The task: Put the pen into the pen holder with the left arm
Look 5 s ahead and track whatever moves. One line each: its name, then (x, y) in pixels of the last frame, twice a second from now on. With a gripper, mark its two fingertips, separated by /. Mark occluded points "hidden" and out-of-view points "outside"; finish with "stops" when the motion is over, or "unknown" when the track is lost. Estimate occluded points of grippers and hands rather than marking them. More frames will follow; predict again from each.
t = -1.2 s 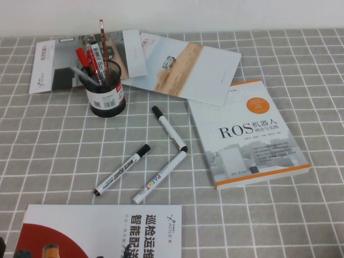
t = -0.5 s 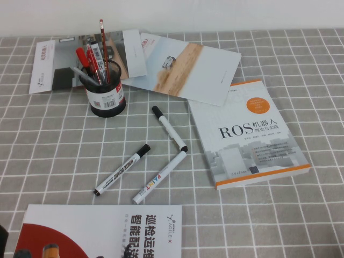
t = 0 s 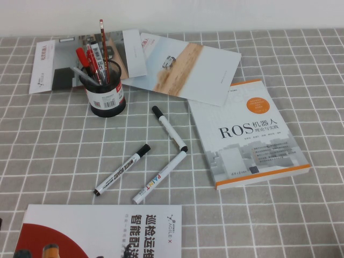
whiteboard marker with black cap: (122, 170) (122, 170) (122, 170) (122, 170) (122, 170) (122, 170) (122, 170) (122, 170) (123, 171) (124, 172) (136, 134)
robot's left gripper: outside (10, 210)/(10, 210) (59, 175)/(59, 175) (114, 166)/(114, 166) (144, 165)/(144, 165) (116, 153)/(135, 167) (115, 159)/(130, 171) (117, 166)/(130, 177) (120, 169)/(129, 177) (124, 173)/(128, 176) (142, 131)/(146, 134)

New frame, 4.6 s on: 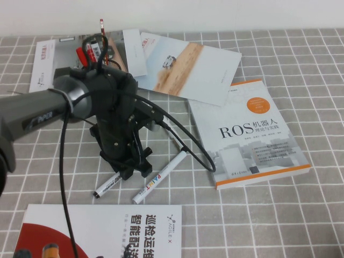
whiteboard marker with black cap: (123, 173) (139, 124) (123, 96) (107, 68) (97, 51) (112, 79) stops
robot's left gripper: (123, 172)/(127, 175) (139, 124)/(144, 127) (106, 61)/(112, 63) (88, 38)/(93, 39) (99, 50)/(105, 51) (94, 52)/(111, 54) (86, 59)/(86, 59) (5, 143)/(5, 143) outside outside outside

